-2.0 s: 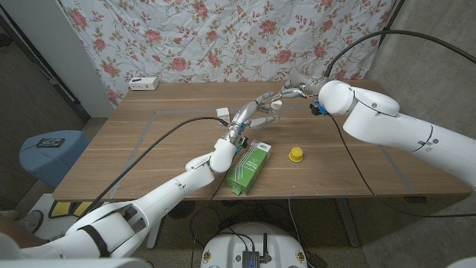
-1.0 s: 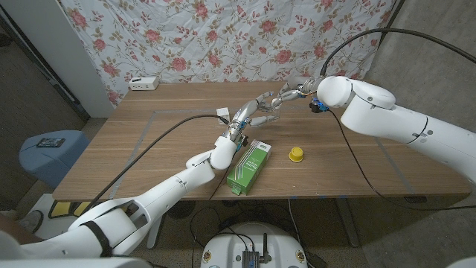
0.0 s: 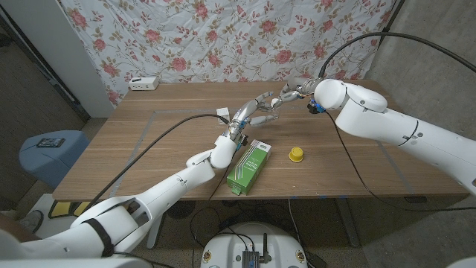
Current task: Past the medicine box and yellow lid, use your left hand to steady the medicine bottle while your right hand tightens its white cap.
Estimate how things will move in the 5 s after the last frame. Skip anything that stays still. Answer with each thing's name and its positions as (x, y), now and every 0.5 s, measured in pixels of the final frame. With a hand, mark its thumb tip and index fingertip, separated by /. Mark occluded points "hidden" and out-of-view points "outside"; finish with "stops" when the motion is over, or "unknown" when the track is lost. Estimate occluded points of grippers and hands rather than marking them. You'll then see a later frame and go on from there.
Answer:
right robot hand: (273, 106)/(280, 96) (273, 106)/(280, 97) (273, 106)/(280, 97) (273, 106)/(280, 98) (271, 106)/(280, 98) (269, 105)/(279, 98) (268, 103)/(279, 99) (267, 102)/(279, 99) (268, 101)/(280, 100) (269, 100)/(280, 100) (272, 97)/(280, 97)

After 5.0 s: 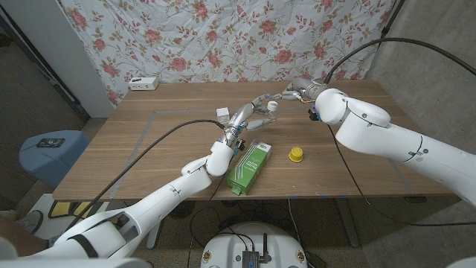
clear medicine bottle: (270, 114) (266, 113) (260, 112) (252, 111) (247, 109) (242, 109) (240, 112) (238, 115) (237, 118) (236, 121) (235, 124)
white bottle cap: (272, 106) (268, 105) (261, 104) (254, 103) (248, 102) (243, 102) (241, 104) (239, 107) (237, 111) (236, 114) (235, 117)
left robot hand: (276, 120)/(269, 95) (271, 119)/(264, 95) (266, 118)/(257, 93) (258, 117)/(249, 92) (252, 116)/(243, 91) (248, 115)/(238, 91) (247, 118)/(236, 94) (245, 121)/(234, 97) (243, 124)/(232, 100) (242, 127)/(230, 103) (241, 131)/(229, 106)
right robot hand: (272, 97)/(280, 97) (271, 92)/(278, 92) (274, 88)/(281, 90) (278, 85)/(283, 87) (280, 84)/(285, 85) (284, 83)/(288, 85) (289, 84)/(292, 86) (292, 87)/(296, 86) (296, 89)/(301, 87) (300, 92)/(305, 88) (300, 93)/(305, 90)

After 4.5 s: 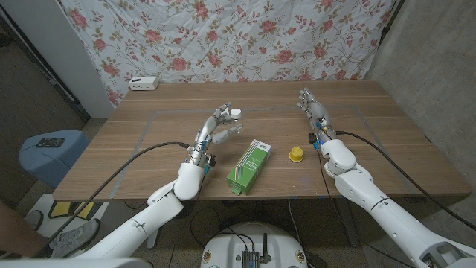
clear medicine bottle: (236, 121) (235, 124) (234, 127) (234, 131) (234, 134) (233, 136) (232, 137) (232, 136) (233, 137) (234, 139) (231, 136)
white bottle cap: (236, 114) (235, 117) (234, 120) (234, 124) (234, 127) (233, 129) (231, 130) (231, 129) (232, 130) (234, 132) (231, 129)
left robot hand: (242, 127)/(230, 103) (241, 131)/(229, 107) (239, 134)/(228, 110) (239, 138)/(227, 115) (239, 141)/(225, 121) (238, 142)/(224, 122) (237, 142)/(223, 122) (237, 141)/(223, 121) (237, 142)/(223, 122) (239, 144)/(225, 123) (235, 141)/(222, 121)

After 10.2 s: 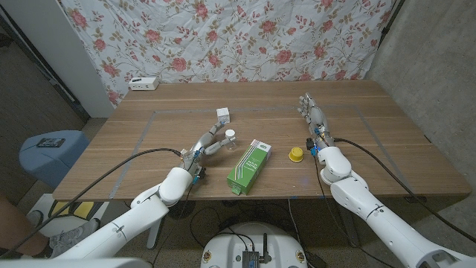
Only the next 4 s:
left robot hand: (235, 138)/(225, 122) (234, 130)/(224, 116) (230, 123)/(222, 111) (225, 115)/(219, 105) (219, 108)/(215, 101) (214, 106)/(212, 100) (209, 106)/(208, 101) (204, 108)/(204, 103) (201, 109)/(202, 104)

